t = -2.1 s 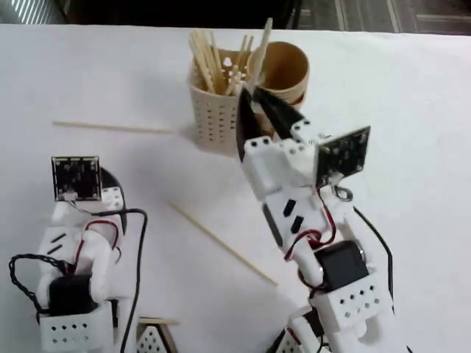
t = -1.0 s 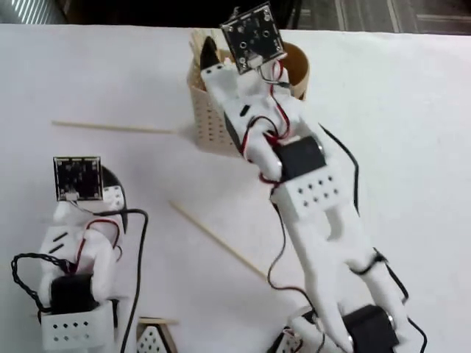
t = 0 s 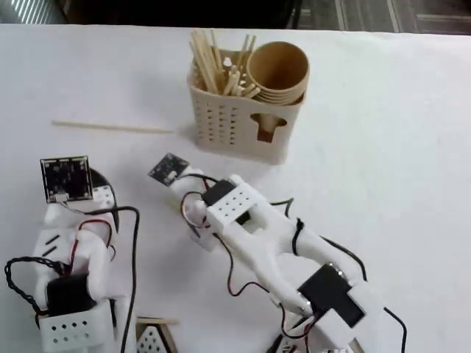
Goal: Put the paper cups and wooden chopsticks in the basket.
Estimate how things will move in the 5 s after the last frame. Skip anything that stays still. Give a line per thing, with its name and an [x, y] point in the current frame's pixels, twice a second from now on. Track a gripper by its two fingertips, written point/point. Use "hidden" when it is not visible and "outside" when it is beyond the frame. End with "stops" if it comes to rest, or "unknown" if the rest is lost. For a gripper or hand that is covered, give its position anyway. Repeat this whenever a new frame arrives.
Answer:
wooden chopstick: [224, 243] hidden hidden [214, 139] [222, 96] [230, 53] [218, 77] [215, 81] stops
wooden chopstick: [113, 127] [113, 127] [113, 127] [113, 127] [113, 127] [113, 127] [113, 127] [113, 127] [113, 128] [114, 128] [121, 136]
left gripper: [81, 168]/[88, 167] [81, 168]/[88, 167] [81, 168]/[88, 167] [81, 168]/[88, 167] [81, 168]/[88, 167] [82, 168]/[88, 167] [56, 174]/[62, 172] [27, 181]/[32, 178] stops
right gripper: [208, 238]/[224, 224] [207, 235]/[217, 225] [205, 212]/[211, 208] [208, 136]/[214, 132] [214, 70]/[222, 67] [219, 4]/[229, 3] [188, 54]/[210, 40] [141, 141]/[157, 124] [141, 141]/[155, 124] [141, 141]/[153, 125] [149, 151]/[156, 142]

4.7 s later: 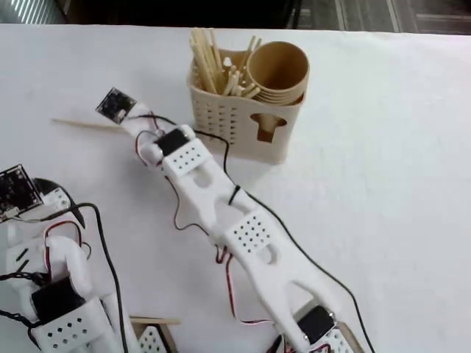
wooden chopstick: [112, 128] [127, 142] [133, 147] [133, 152] [144, 155] hidden hidden hidden hidden hidden hidden
right gripper: [144, 140]/[153, 128] [153, 158]/[159, 152] [157, 172]/[163, 167] [161, 176]/[166, 171] [169, 176]/[174, 171] [177, 187]/[184, 179] [184, 201]/[195, 189] [189, 209]/[201, 196] [182, 197]/[189, 191] [191, 144]/[197, 140] [204, 80]/[210, 77]

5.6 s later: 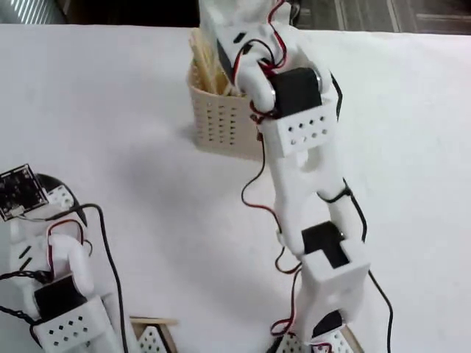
wooden chopstick: hidden hidden [222, 60] [217, 79] stops
left gripper: [29, 176]/[35, 174] [29, 176]/[35, 174] [29, 176]/[35, 174] [32, 174]/[38, 171] [55, 193]/[61, 192] [78, 211]/[84, 213] [32, 221]/[39, 220] [9, 234]/[15, 229] stops
right gripper: [219, 3]/[227, 1] [216, 1]/[224, 1] [216, 15]/[233, 9] [237, 74]/[255, 65] [246, 130]/[262, 122] [254, 187]/[269, 180] [224, 252]/[235, 240] [191, 307]/[197, 291] [175, 317]/[180, 301] [159, 327]/[164, 311] [155, 328]/[160, 313]

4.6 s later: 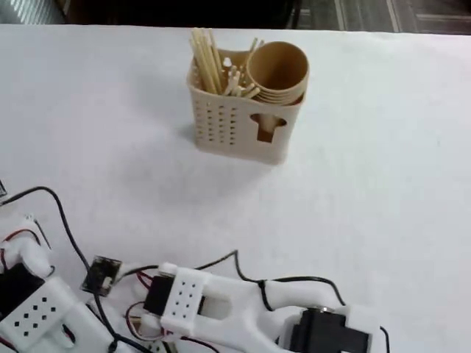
wooden chopstick: [107, 318] [107, 318] [107, 318] [107, 318] [107, 318] hidden [145, 242] [175, 207] hidden hidden hidden
left gripper: [9, 232]/[15, 228] [9, 232]/[15, 228] [9, 233]/[15, 228] [9, 233]/[15, 229] [9, 234]/[15, 229] [9, 232]/[15, 228] [9, 232]/[15, 228] [11, 233]/[17, 228] [14, 235]/[20, 231] [16, 237]/[22, 232] [17, 237]/[23, 232]
right gripper: [156, 329]/[160, 313] [155, 328]/[160, 313] [155, 327]/[159, 313] [156, 326]/[159, 316] [158, 326]/[160, 318] [157, 318]/[160, 312] [172, 282]/[176, 276] [201, 239]/[207, 233] [181, 222]/[191, 212] [164, 206]/[176, 194] [162, 202]/[168, 195]

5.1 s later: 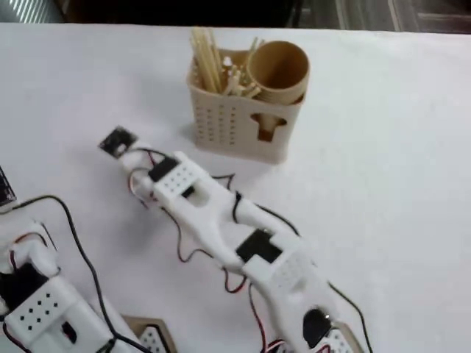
wooden chopstick: hidden [155, 157] [173, 75] hidden hidden [219, 57] hidden [223, 81] stops
left gripper: [18, 237]/[24, 232] [19, 235]/[25, 231] [19, 235]/[25, 231] [19, 235]/[25, 231] [19, 235]/[25, 231] [21, 235]/[27, 230] [27, 232]/[32, 229] [45, 216]/[52, 214] [58, 181]/[65, 180] [71, 146]/[79, 146] [82, 170]/[89, 170]
right gripper: [161, 201]/[166, 196] [151, 154]/[157, 150] [175, 43]/[183, 41] [210, 4]/[218, 2] [207, 12]/[216, 11] [206, 13]/[215, 12] [210, 5]/[217, 5] [198, 51]/[205, 49] [237, 109]/[243, 108] [276, 167]/[282, 166] [287, 182]/[293, 182]

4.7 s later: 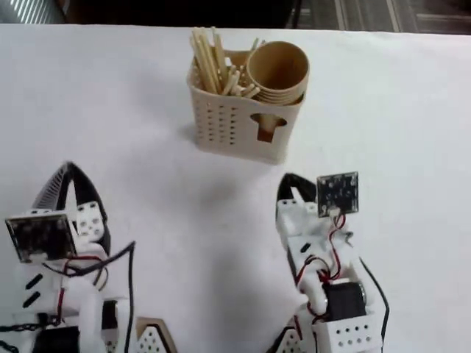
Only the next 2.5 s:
left gripper: [66, 163]/[71, 163] [93, 176]/[100, 176] [124, 205]/[131, 207] [127, 225]/[134, 227] [129, 237]/[135, 239] [129, 237]/[135, 239]
right gripper: [285, 174]/[291, 174] [289, 188]/[295, 187] [291, 213]/[297, 212] [292, 232]/[298, 232] [293, 244]/[299, 243] [293, 244]/[299, 243]

